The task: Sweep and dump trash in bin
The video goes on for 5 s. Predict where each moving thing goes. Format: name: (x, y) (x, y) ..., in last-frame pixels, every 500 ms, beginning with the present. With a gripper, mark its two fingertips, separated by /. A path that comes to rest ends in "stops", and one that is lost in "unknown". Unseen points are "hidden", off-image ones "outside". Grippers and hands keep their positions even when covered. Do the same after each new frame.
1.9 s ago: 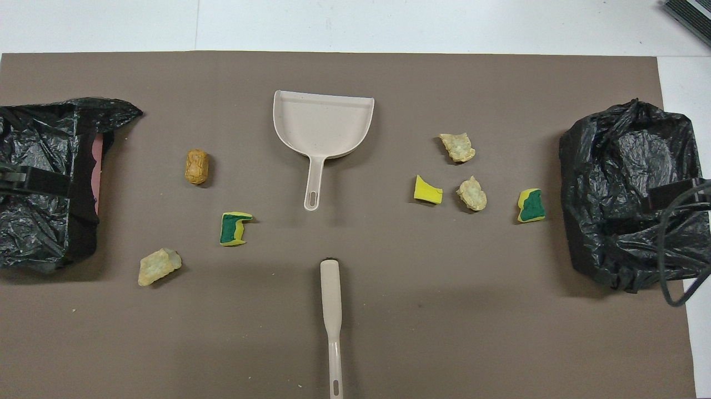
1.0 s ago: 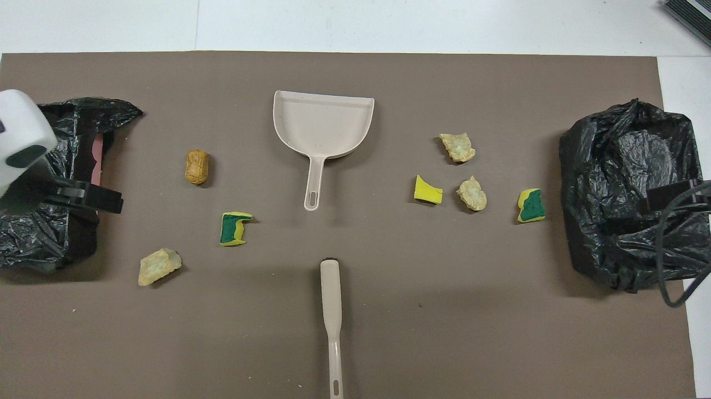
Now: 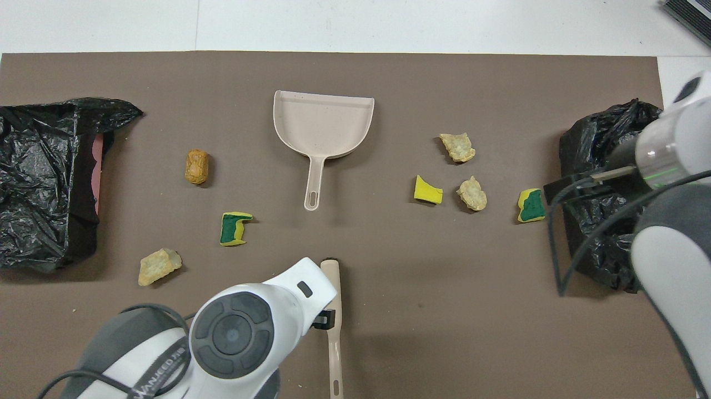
beige dustpan: (322, 131) (322, 131) (322, 131) (322, 131) (322, 131) (325, 131) (331, 131) (335, 131) (334, 130) (334, 161) (339, 189)
beige hand brush: (332, 327) (332, 327) (332, 327) (332, 327) (334, 325) hidden hidden (200, 248) (163, 184) (140, 154) (138, 157)
robot's left gripper: (314, 311)/(264, 308) (350, 357)/(305, 353) (353, 367)/(313, 364) (343, 367)/(324, 365) (339, 366)/(327, 365) (333, 364)/(321, 361) (285, 346)/(272, 343) (198, 293)/(184, 291) (153, 225)/(140, 221) (121, 190)/(109, 184) (115, 193)/(105, 187)
robot's right gripper: (609, 186)/(552, 197) (472, 171)/(423, 176) (391, 173)/(348, 169) (351, 168)/(311, 163) (330, 183)/(297, 180) (323, 185)/(309, 184) (340, 186)/(316, 184) (340, 185)/(327, 185) (351, 185)/(337, 187) (380, 205)/(368, 214) (397, 212)/(389, 224)

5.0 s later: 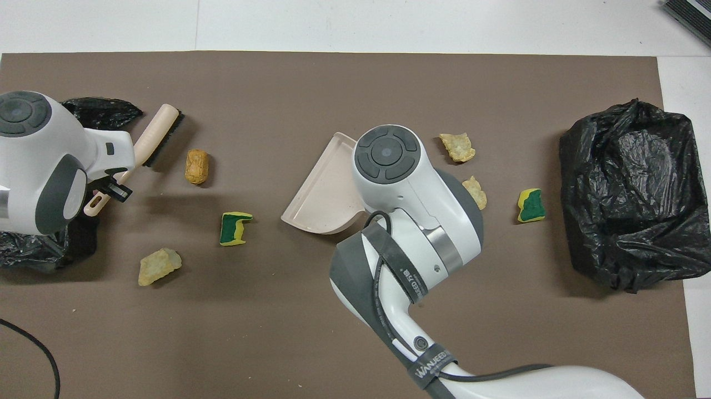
beige dustpan: (339, 188) (347, 209) (346, 212) (345, 214) (343, 214) (343, 214) (343, 214) (343, 214) (340, 216) (337, 217) (333, 215)
beige hand brush: (137, 156) (159, 179) (209, 204) (260, 228) (286, 242) (218, 247) (150, 263) (124, 286) (150, 278) (211, 267) (257, 260)
brown nugget: (197, 166) (200, 168) (243, 189) (287, 214) (322, 245) (321, 245) (321, 245) (321, 245) (318, 246) (316, 248) (333, 241)
green and yellow sponge piece: (234, 228) (234, 228) (246, 236) (256, 242) hidden (262, 247) (262, 247) (262, 247) (262, 247) (269, 247) (305, 247)
large pale foam chunk: (159, 266) (159, 266) hidden hidden hidden hidden (159, 266) (159, 266) (176, 260) (230, 251) (273, 247)
robot's left gripper: (115, 192)/(105, 186) (136, 213)/(127, 206) (171, 235)/(161, 229) (255, 267)/(244, 263) (299, 281)/(287, 281) (222, 290)/(208, 292) (152, 295)/(137, 298) (134, 324)/(119, 328) (164, 314)/(151, 318) (230, 299)/(218, 303) (276, 292)/(264, 295)
robot's right gripper: (396, 211)/(388, 224) (414, 204)/(413, 218) (406, 199)/(406, 213) (411, 203)/(411, 217) (410, 202)/(410, 216) (410, 202)/(410, 216) (409, 202)/(409, 216) (409, 202)/(409, 216) (407, 202)/(407, 216) (403, 202)/(404, 216) (398, 200)/(399, 214)

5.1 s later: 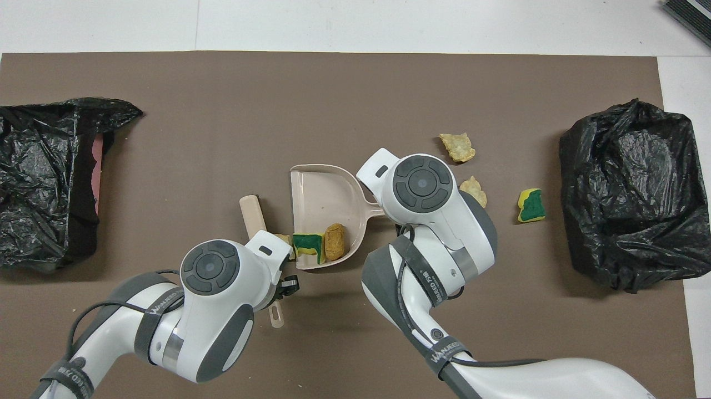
beige dustpan: (332, 215) (328, 214) (328, 214) (335, 205) (376, 190) (460, 178) (557, 174) (644, 183) (693, 190) (702, 181) (700, 175)
beige hand brush: (262, 259) (278, 262) (302, 247) (285, 254) (288, 281) (304, 312) (318, 335) stops
brown nugget: (336, 241) (343, 217) (331, 189) (339, 181) (382, 166) (463, 154) (557, 150) (643, 157) (676, 164) (624, 174) (609, 175)
green and yellow sponge piece: (309, 247) (329, 237) (343, 212) (352, 204) (394, 191) (475, 180) (569, 178) (656, 186) (706, 190) (709, 175) (706, 168)
large pale foam chunk: (278, 247) (302, 249) (325, 239) (331, 231) (369, 218) (452, 208) (546, 205) (628, 211) (672, 218) (630, 210) (615, 199)
robot's left gripper: (279, 292)/(267, 295) (292, 297)/(280, 299) (318, 282)/(307, 285) (303, 288)/(291, 292) (297, 312)/(284, 315) (322, 362)/(309, 364) (332, 377)/(320, 379) (329, 382)/(317, 382) (337, 376)/(305, 376) (291, 288)/(244, 284) (172, 216)/(114, 206)
robot's right gripper: (398, 200)/(398, 213) (393, 199)/(394, 213) (393, 200)/(394, 213) (402, 194)/(402, 207) (442, 183)/(442, 198) (536, 167)/(537, 182) (653, 169)/(653, 185) outside outside outside outside

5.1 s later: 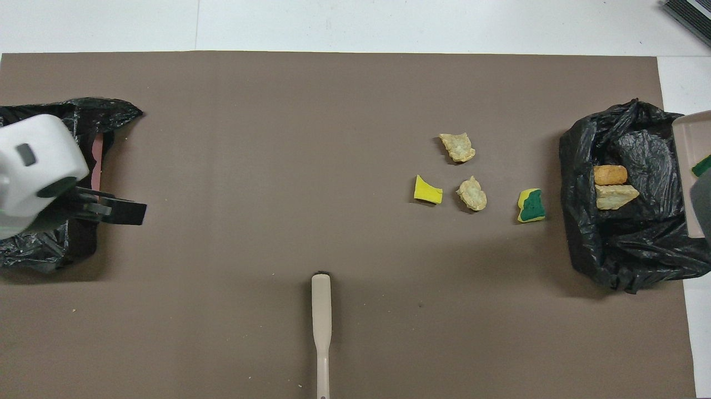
beige dustpan: (700, 174) (694, 161) (692, 161) (669, 162) (600, 167) (521, 161) (432, 144) (365, 136) (349, 141) (348, 152) (348, 152)
green and yellow sponge piece: (705, 167) (701, 154) (670, 168) (647, 183) hidden hidden hidden (647, 183) stops
robot's left gripper: (136, 208)/(75, 195) (84, 185)/(18, 172) (82, 176)/(17, 163) (76, 186)/(9, 174) (68, 184)/outside (68, 184)/outside (67, 184)/outside (67, 185)/outside (67, 185)/outside (70, 185)/(1, 179) (75, 186)/(7, 179)
robot's right gripper: outside outside outside outside (706, 146)/(707, 165) (618, 155)/(616, 172) (501, 167)/(494, 181) (408, 185)/(395, 193) (361, 206)/(347, 206) (356, 212)/(333, 210) (370, 225)/(327, 222)

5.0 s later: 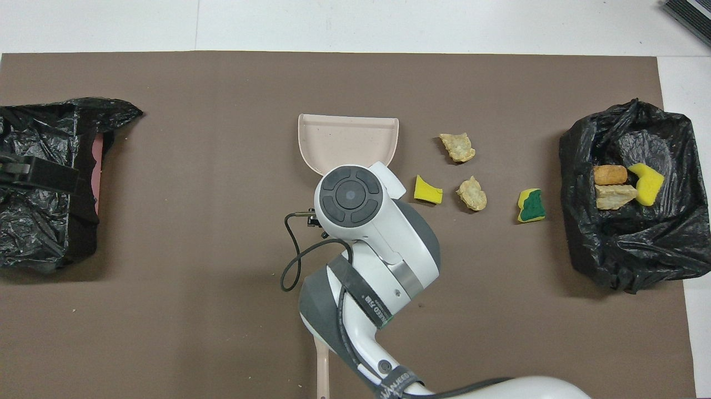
beige dustpan: (348, 152) (348, 152) (348, 152) (348, 152) (348, 152) (348, 152) (346, 140) (325, 145) (313, 168) (319, 183) (324, 194)
beige hand brush: (321, 338) (321, 338) (321, 338) (321, 338) (323, 338) (326, 337) (377, 332) (446, 290) (526, 249) (557, 240) (545, 236)
robot's left gripper: (75, 186)/(6, 179) (132, 164)/(69, 154) (246, 147)/(194, 142) (328, 170)/(284, 168) (361, 207)/(320, 204) (355, 219)/(329, 217) (337, 211)/(324, 208) (278, 200)/(267, 190) (244, 197)/(239, 184) (248, 207)/(244, 193) (252, 219)/(248, 206)
robot's right gripper: (370, 223)/(327, 220) (356, 293)/(310, 292) (340, 361)/(294, 359) (347, 372)/(305, 370) (336, 379)/(309, 378) (331, 376)/(319, 376) (375, 376)/(362, 374) (447, 328)/(434, 324) (528, 281)/(515, 279) (566, 271)/(553, 270) (556, 265)/(544, 265)

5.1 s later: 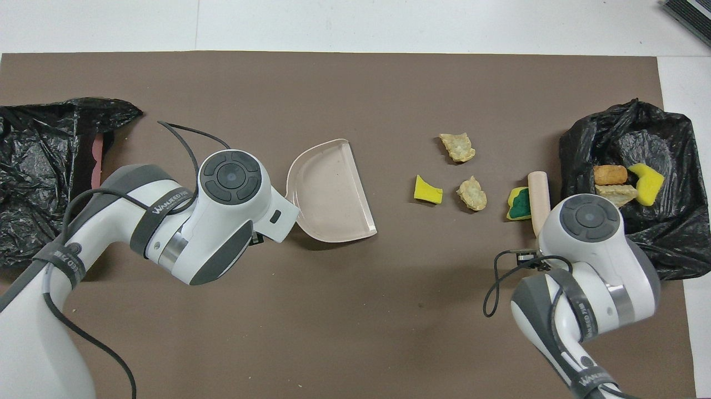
beige dustpan: (324, 195) (324, 201) (324, 205) (324, 205) (324, 205) (324, 205) (324, 205) (324, 205) (323, 207) (300, 206) (265, 196)
beige hand brush: (543, 236) (489, 223) (413, 234) (369, 242) (431, 213) (489, 171) (448, 175) (376, 210) (389, 221) (393, 238) (363, 277)
yellow sponge scrap: (427, 191) (413, 191) (352, 181) (312, 181) (313, 181) (313, 181) (313, 181) (313, 181) (308, 183) (291, 180) (260, 168)
tan crusty chunk: (472, 194) (444, 193) (376, 193) (317, 203) (317, 207) (317, 207) (317, 207) (316, 207) (307, 211) (285, 208) (251, 196)
small pale foam chunk: (458, 147) (458, 147) (450, 141) (449, 140) (449, 140) (446, 141) (414, 157) (349, 197) (335, 204) (315, 207) (282, 198)
green and yellow sponge wedge: (520, 204) (468, 195) (389, 211) (333, 228) (338, 229) (338, 229) (338, 229) (337, 230) (327, 234) (303, 236) (269, 227)
robot's left gripper: (252, 220)/(248, 206) (251, 225)/(247, 211) (250, 229)/(247, 215) (250, 229)/(247, 215) (250, 229)/(247, 215) (250, 229)/(247, 215) (250, 229)/(247, 215) (250, 229)/(247, 216) (248, 228)/(245, 214) (227, 218)/(227, 204) (160, 197)/(161, 182)
robot's right gripper: (552, 264)/(539, 264) (502, 249)/(491, 250) (427, 260)/(417, 263) (381, 277)/(371, 281) (453, 241)/(442, 244) (509, 197)/(498, 199) (464, 200)/(454, 204) (396, 240)/(387, 246) (415, 246)/(405, 252) (419, 261)/(408, 266) (369, 321)/(357, 324)

